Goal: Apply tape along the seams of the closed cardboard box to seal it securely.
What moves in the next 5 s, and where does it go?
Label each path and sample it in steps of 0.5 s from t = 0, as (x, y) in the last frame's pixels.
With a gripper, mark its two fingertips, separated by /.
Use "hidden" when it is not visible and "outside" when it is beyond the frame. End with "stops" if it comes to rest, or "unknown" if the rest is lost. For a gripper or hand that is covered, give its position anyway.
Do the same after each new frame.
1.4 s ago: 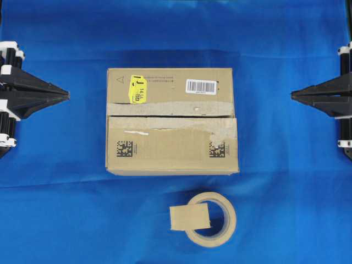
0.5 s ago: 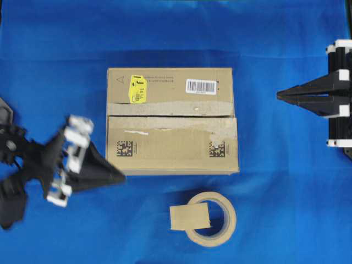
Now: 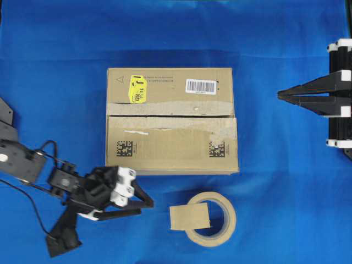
piece of beige tape: (190, 217) (190, 217) (191, 217) (191, 217) (186, 211) (200, 146) (190, 128) (183, 122) (179, 122) (177, 122) (175, 122)
robot's left gripper: (162, 211)/(147, 220) (187, 219)/(171, 225) (188, 216)/(179, 219) (184, 219)/(183, 220) (188, 213)/(186, 214) (199, 145)/(198, 146) (191, 119)/(190, 121) (181, 119)/(179, 120) (178, 117)/(176, 118) (170, 120)/(168, 121) (167, 120)/(166, 121)
robot's right gripper: (287, 102)/(287, 96) (287, 103)/(287, 97) (285, 106)/(284, 100) (282, 107)/(282, 102) (281, 109)/(280, 104) (276, 112)/(276, 106) (271, 114)/(271, 109) (267, 115)/(267, 110) (253, 119)/(252, 114) (227, 120)/(227, 115) (196, 125)/(196, 108)

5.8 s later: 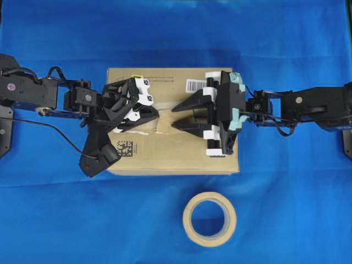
robot's left gripper: (167, 121)/(165, 122) (167, 122)/(165, 123) (175, 115)/(162, 127) (174, 116)/(160, 127) (171, 117)/(154, 128) (167, 118)/(150, 129) (170, 115)/(154, 128) (177, 111)/(170, 136) (181, 122)/(181, 125) (187, 123)/(187, 126) (176, 118)/(176, 121)
robot's right gripper: (182, 127)/(183, 106) (183, 128)/(184, 107) (184, 128)/(186, 108) (184, 129)/(186, 108) (184, 130)/(186, 109) (184, 131)/(186, 110) (187, 132)/(188, 111) (202, 127)/(202, 106) (193, 106)/(193, 102) (173, 111)/(174, 108) (180, 116)/(180, 112)

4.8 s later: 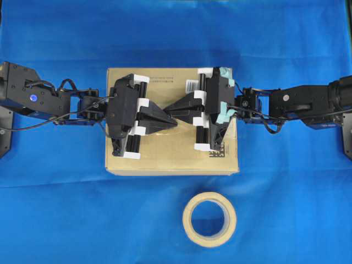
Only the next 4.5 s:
robot's left gripper: (182, 120)/(182, 122) (164, 116)/(164, 118) (179, 124)/(179, 126) (192, 126)/(192, 129) (180, 134)/(180, 137) (170, 143)/(170, 145) (167, 139)/(167, 141) (167, 133)/(166, 136) (113, 126)/(113, 129) (63, 125)/(62, 128)
robot's right gripper: (175, 115)/(175, 111) (195, 116)/(196, 112) (199, 109)/(199, 105) (177, 117)/(177, 113) (184, 127)/(185, 123) (204, 144)/(205, 140) (213, 147)/(213, 143) (224, 135)/(224, 131) (271, 133)/(270, 128) (294, 127)/(293, 123)

